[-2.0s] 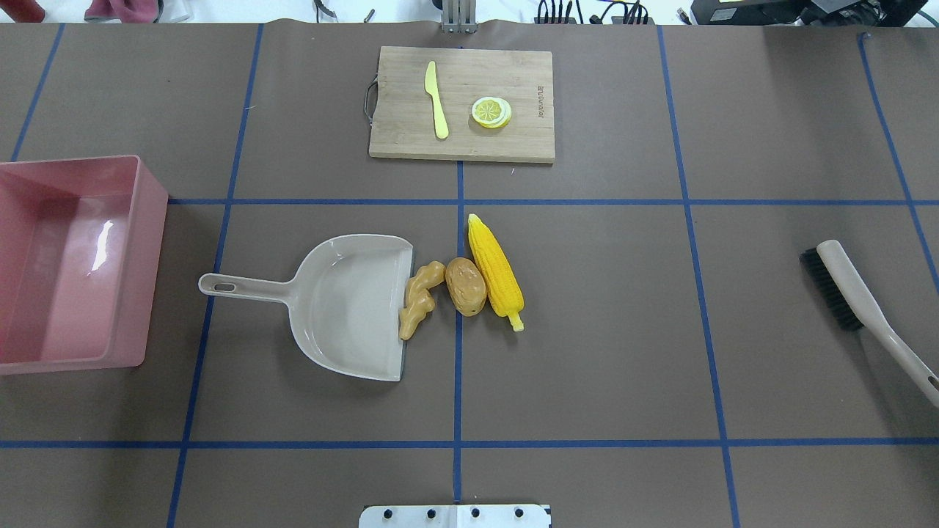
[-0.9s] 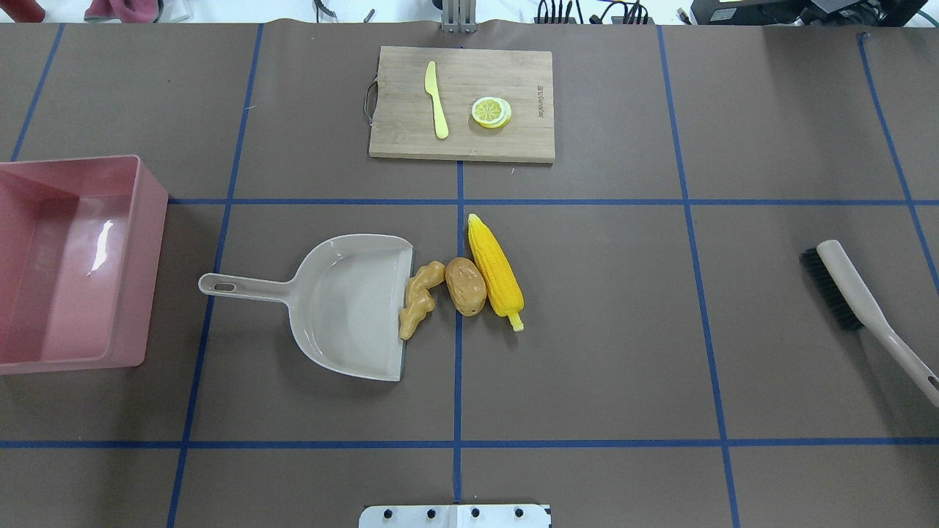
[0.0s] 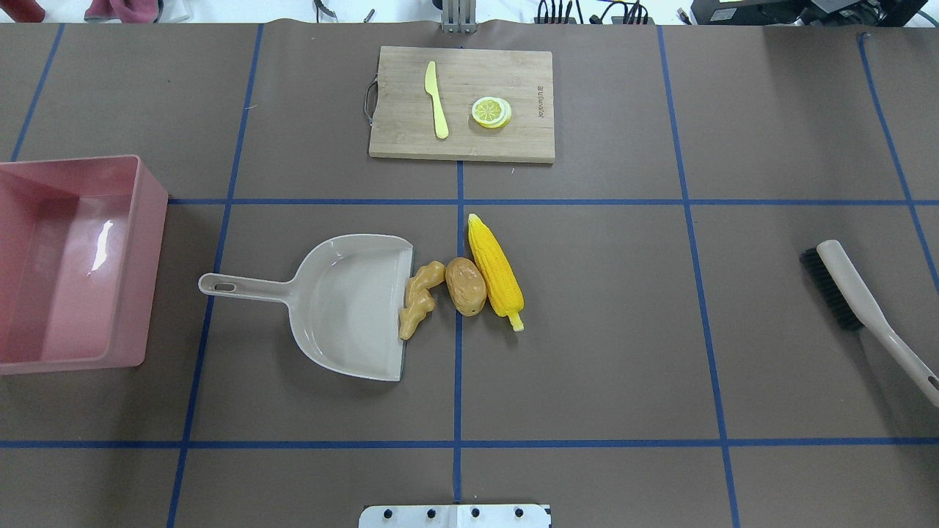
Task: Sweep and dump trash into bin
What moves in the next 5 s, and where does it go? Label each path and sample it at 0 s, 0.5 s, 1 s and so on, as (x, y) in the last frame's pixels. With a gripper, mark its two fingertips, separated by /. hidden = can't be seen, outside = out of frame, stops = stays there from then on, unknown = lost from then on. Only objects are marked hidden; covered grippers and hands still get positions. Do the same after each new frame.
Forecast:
robot's left gripper: outside outside outside outside outside outside/(38, 203) (113, 194)/(143, 235) (186, 225)/(206, 272) (225, 254)/(234, 307) (236, 265)/(237, 320) (247, 271)/(245, 325)
robot's right gripper: outside outside outside outside outside outside (903, 364)/outside (894, 378)/outside (886, 377)/(935, 359) (888, 375)/(914, 366) (889, 362)/(903, 356)

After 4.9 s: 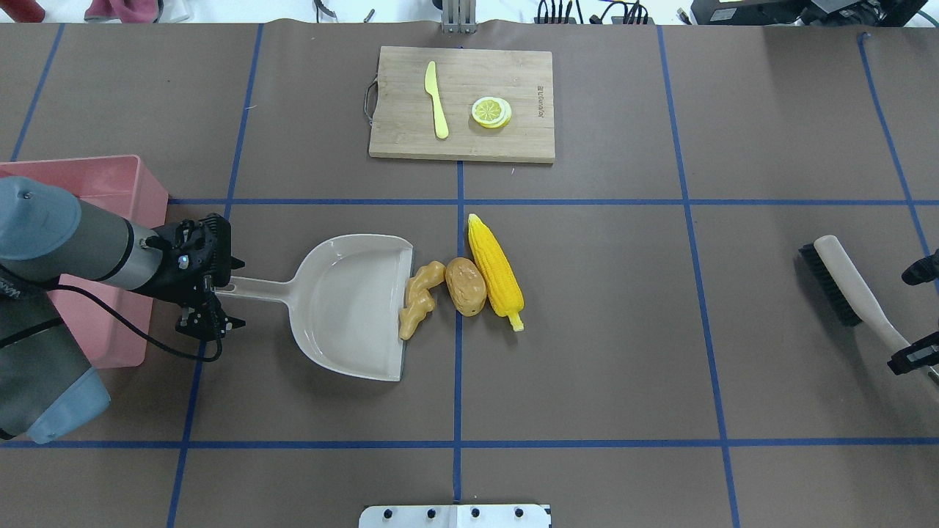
beige hand brush with black bristles: (860, 302) (862, 245) (816, 192) (710, 185) (636, 225) (585, 266) (532, 287) (475, 302) (422, 313) (387, 310) (375, 288)
yellow corn cob: (496, 271) (496, 271) (496, 271) (496, 271) (496, 271) (496, 271) (495, 271) (455, 280) (402, 291) (365, 286) (351, 282)
brown potato: (465, 286) (465, 286) (465, 286) (465, 286) (465, 286) (465, 286) (465, 286) (422, 295) (366, 311) (330, 326) (330, 325)
ginger root: (420, 298) (420, 298) (420, 298) (420, 298) (420, 298) (420, 298) (420, 298) (389, 300) (342, 296) (321, 288) (320, 290)
robot's left gripper: (244, 269)/(242, 324) (253, 273)/(250, 326) (253, 275)/(248, 327) (252, 274)/(246, 329) (253, 276)/(246, 329) (255, 285)/(250, 323) (253, 281)/(248, 324) (250, 273)/(244, 325) (252, 280)/(247, 319) (253, 290)/(251, 310) (254, 290)/(251, 310)
robot's right gripper: (891, 368)/(904, 363) (896, 325)/(911, 319) (841, 260)/(858, 256) (726, 261)/(744, 256) (646, 294)/(663, 289) (592, 332)/(609, 328) (544, 352)/(560, 349) (481, 365)/(498, 363) (427, 381)/(445, 378) (382, 376)/(400, 375) (354, 359)/(372, 360)

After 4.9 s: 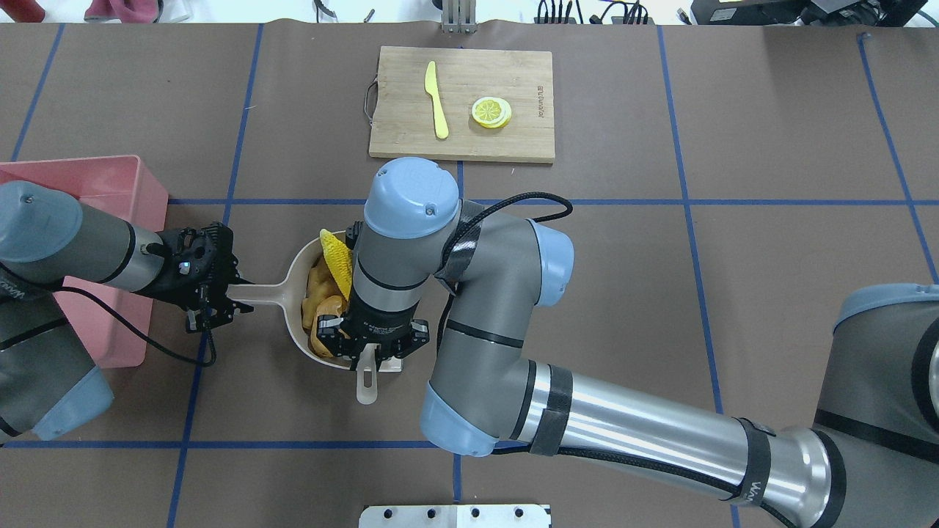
beige dustpan: (330, 299) (330, 298) (330, 297) (331, 294) (338, 282) (309, 227) (197, 173) (66, 193) (5, 252) (0, 286) (0, 283)
beige hand brush with black bristles: (370, 301) (392, 247) (447, 177) (566, 110) (717, 119) (796, 154) (827, 176) (824, 188) (800, 214) (778, 241) (769, 252)
yellow corn cob: (349, 282) (356, 283) (359, 282) (360, 280) (367, 269) (335, 212) (222, 158) (81, 179) (10, 240) (2, 278) (50, 238)
brown potato: (330, 326) (331, 325) (332, 323) (332, 321) (341, 311) (316, 259) (207, 207) (65, 226) hidden hidden hidden
ginger root: (320, 290) (321, 290) (321, 290) (322, 288) (329, 278) (300, 228) (183, 178) hidden hidden hidden hidden
robot's left gripper: (253, 290)/(251, 310) (254, 290)/(252, 309) (254, 289)/(252, 309) (254, 288)/(252, 307) (260, 282)/(259, 302) (245, 246)/(247, 266) (111, 203)/(119, 223) outside outside outside outside
robot's right gripper: (354, 366)/(373, 366) (374, 316)/(392, 319) (419, 253)/(437, 257) (556, 171)/(573, 174) (736, 199)/(753, 197) (820, 228)/(837, 224) (846, 245)/(862, 242) (836, 256)/(853, 256) (808, 282)/(825, 281) (791, 306)/(807, 304) (783, 315)/(798, 313)

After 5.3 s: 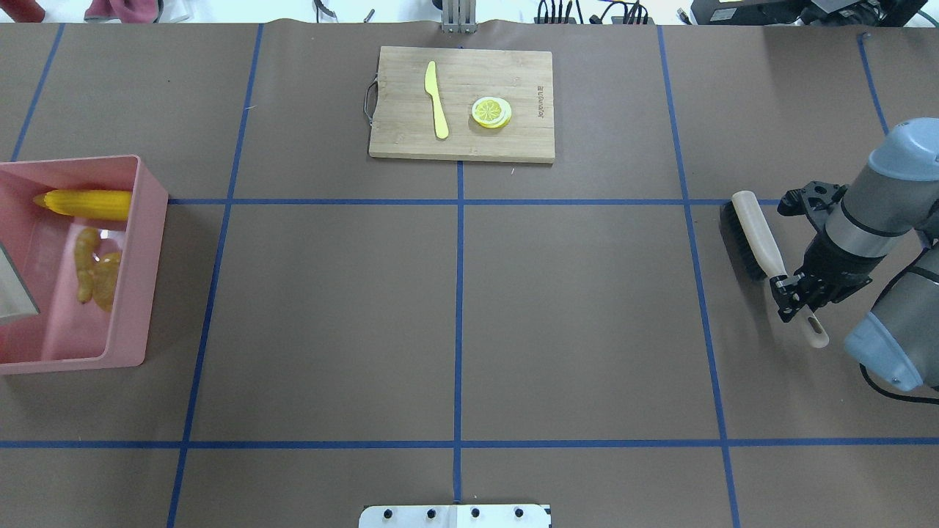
beige dustpan: (0, 279) (18, 255) (36, 231) (116, 259) (224, 309) (303, 337) (341, 332) (357, 319) (368, 311) stops
robot's left gripper: outside outside outside (16, 238)/(16, 263) (134, 285)/(130, 308) (232, 320)/(226, 342) (259, 312)/(254, 332) (277, 300)/(273, 321) (291, 294)/(287, 314) (297, 293)/(293, 313) (297, 281)/(289, 321)
robot's right gripper: (780, 319)/(795, 317) (779, 323)/(794, 320) (778, 324)/(794, 322) (771, 327)/(804, 322) (770, 290)/(825, 285) (845, 177)/(906, 177) outside outside outside stops

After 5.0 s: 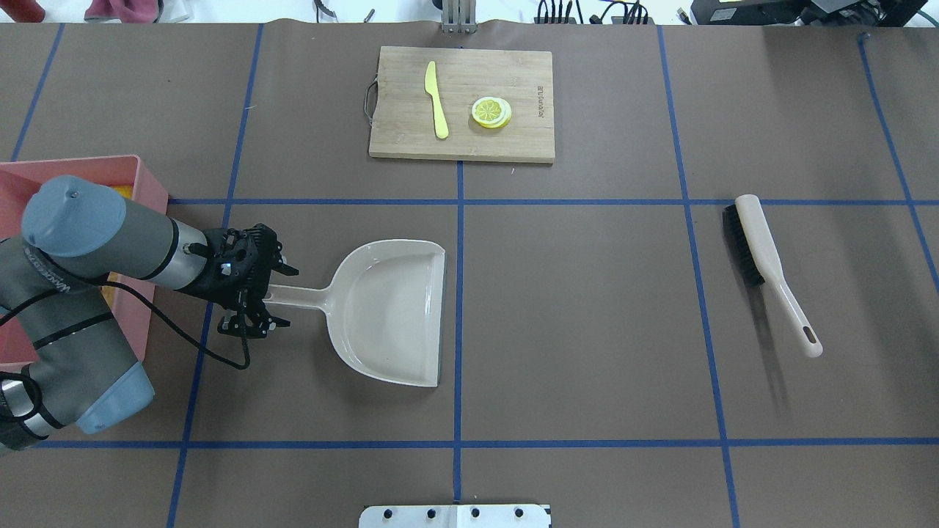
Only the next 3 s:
robot's left gripper: (296, 279)/(288, 322) (264, 221)/(258, 279) (140, 154)/(168, 200) (5, 151)/(60, 178) outside outside outside

